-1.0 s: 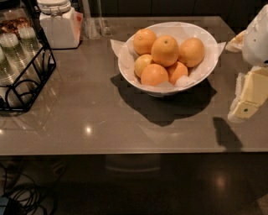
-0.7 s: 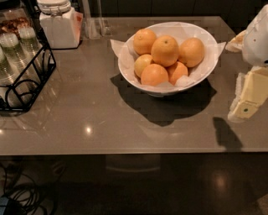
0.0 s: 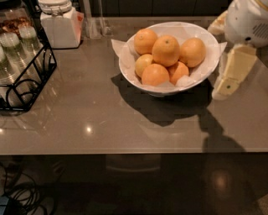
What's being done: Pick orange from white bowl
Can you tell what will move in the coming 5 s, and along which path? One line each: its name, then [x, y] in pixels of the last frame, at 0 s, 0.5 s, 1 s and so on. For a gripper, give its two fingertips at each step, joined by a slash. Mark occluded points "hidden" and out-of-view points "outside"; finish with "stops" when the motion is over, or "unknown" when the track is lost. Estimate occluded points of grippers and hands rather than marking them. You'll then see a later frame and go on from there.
robot gripper: [217, 96]/[209, 30] [204, 80]/[195, 18] [204, 76]/[196, 15] [192, 72]/[183, 17] [179, 67]/[170, 18] [177, 69]/[171, 22] [172, 70]/[169, 29] [168, 69]/[166, 34] [166, 69]/[162, 35] [164, 70]/[162, 36] [162, 67]/[163, 37]

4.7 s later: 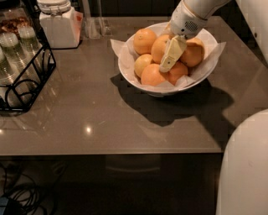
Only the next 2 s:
orange: [165, 50] [166, 50] [171, 49] [179, 47] [187, 46]
robot gripper: [163, 70]/[162, 37] [162, 65]/[164, 36] [167, 64]/[168, 35] [174, 63]/[174, 32] [181, 63]/[180, 30]

